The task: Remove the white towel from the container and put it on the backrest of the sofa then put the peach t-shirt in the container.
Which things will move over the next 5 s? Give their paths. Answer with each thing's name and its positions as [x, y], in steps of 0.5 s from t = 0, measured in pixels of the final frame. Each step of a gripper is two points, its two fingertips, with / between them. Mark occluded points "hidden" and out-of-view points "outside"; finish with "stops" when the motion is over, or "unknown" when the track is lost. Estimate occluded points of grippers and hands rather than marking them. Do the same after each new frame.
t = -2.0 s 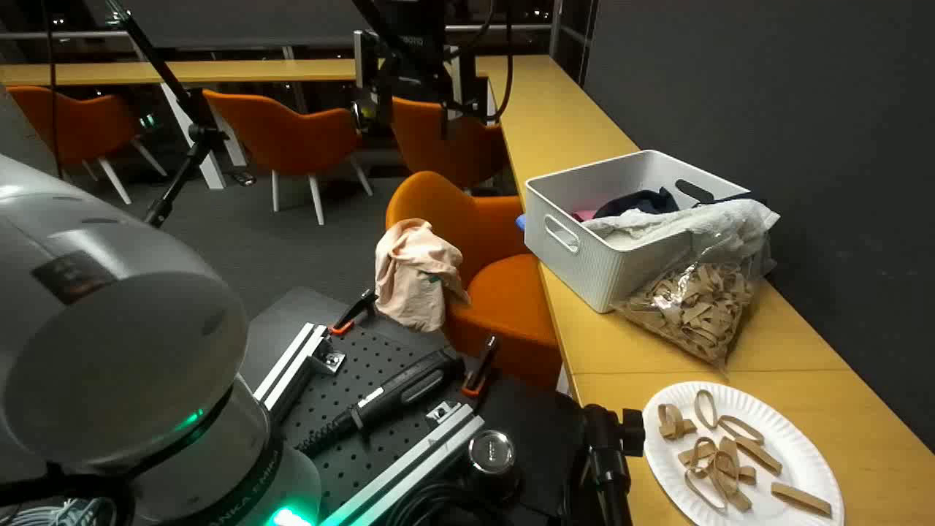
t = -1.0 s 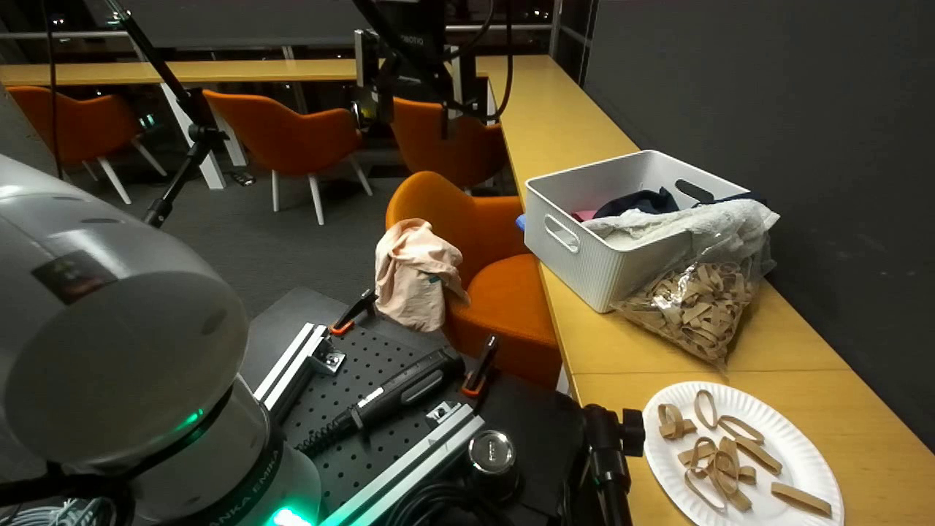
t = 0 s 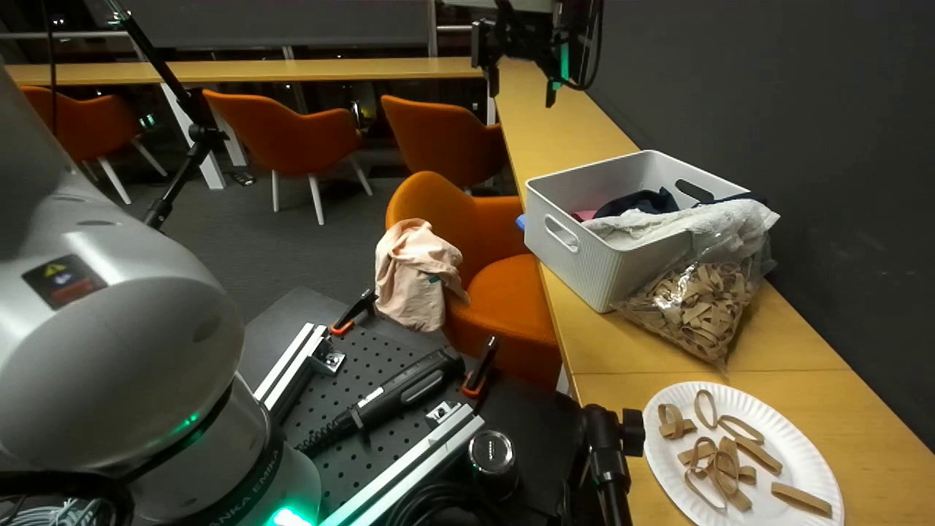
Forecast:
gripper: [550, 105]/[498, 96] [636, 131]/[584, 124] [684, 158]/[633, 150] [695, 203]/[646, 191] [694, 221]/[647, 207] [686, 222]/[640, 209] [692, 226]/[645, 213] [698, 237]/[659, 226] [702, 223]/[671, 216] [695, 216]/[668, 211] [702, 227]/[663, 218]

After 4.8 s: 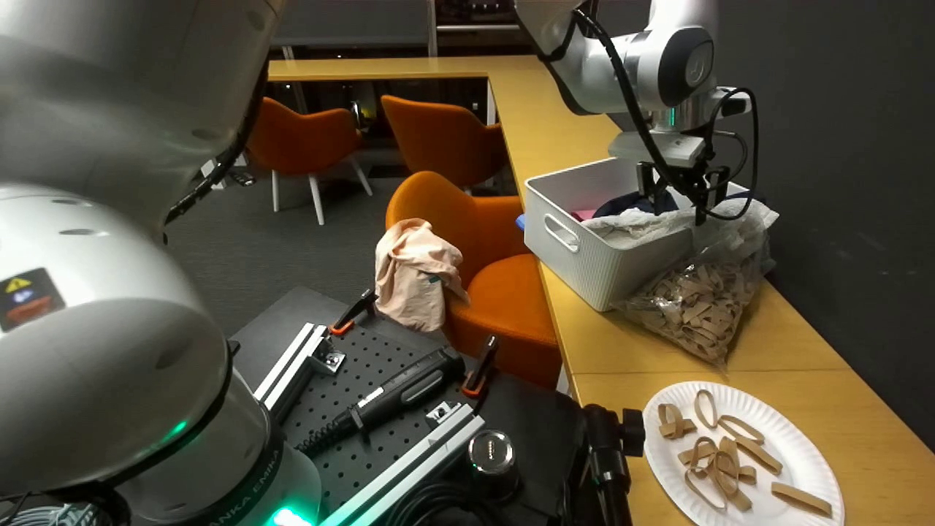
white towel: [687, 224] [687, 224] [687, 222] [685, 211] [684, 199] [642, 155] [557, 104] [486, 131] [415, 159] [380, 167] [356, 179]
gripper: [700, 223]/[661, 214] [697, 234]/[673, 229] [705, 229]/[683, 224] [696, 223]/[693, 222] [699, 201]/[696, 200] [654, 98]/[651, 97] [539, 1]/[536, 1] [423, 37]/[421, 37] [388, 103]/[386, 102] [378, 117]/[376, 116] [352, 112]/[350, 111]

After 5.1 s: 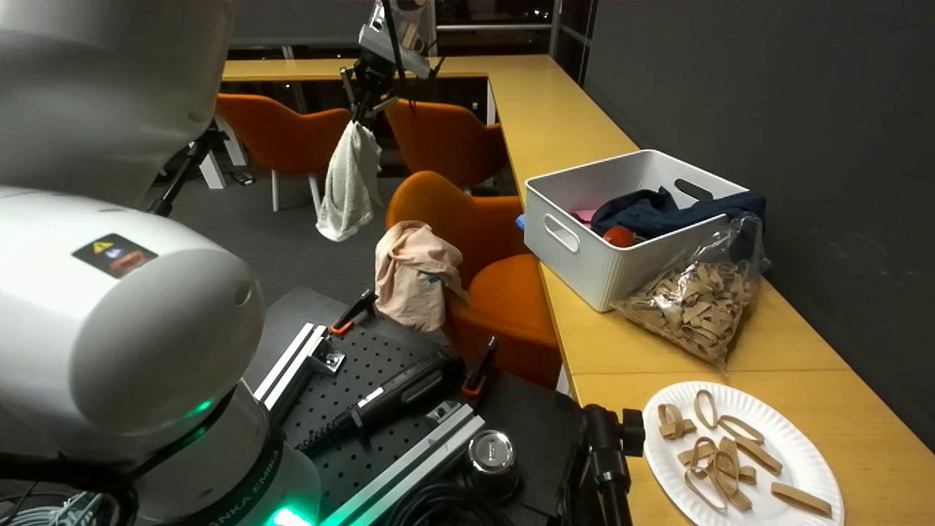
white towel: [348, 184] [389, 185] [416, 226] [424, 238] stops
gripper: [359, 124]/[357, 123] [405, 140]/[403, 139] [439, 131]/[423, 125] [466, 126]/[430, 118] [504, 133]/[461, 127] [484, 157]/[437, 151] [476, 168]/[428, 163] [451, 190]/[406, 186] [435, 234]/[391, 228] [433, 244]/[393, 241] [425, 246]/[405, 244]

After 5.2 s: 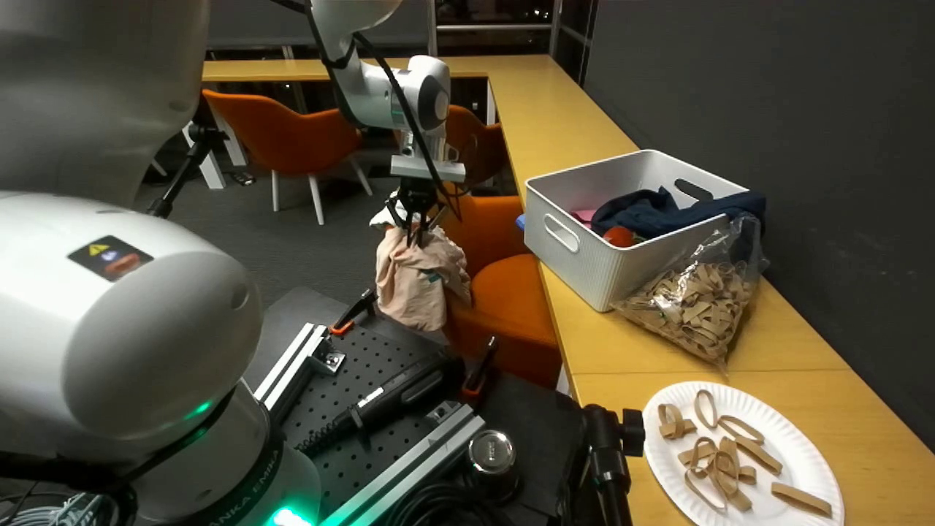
peach t-shirt: [416, 278] [418, 269] [457, 222] [514, 182] [575, 145] [625, 150] [661, 162] [633, 188] [612, 217] stops
gripper: [420, 245]/[410, 245] [430, 224]/[428, 224] [461, 171]/[459, 171] [534, 125]/[531, 125] [632, 83]/[629, 83] [692, 81]/[689, 81] [705, 82]/[701, 82] [605, 134]/[602, 134] [596, 197]/[588, 195] [616, 147]/[582, 143] [612, 117]/[562, 113]

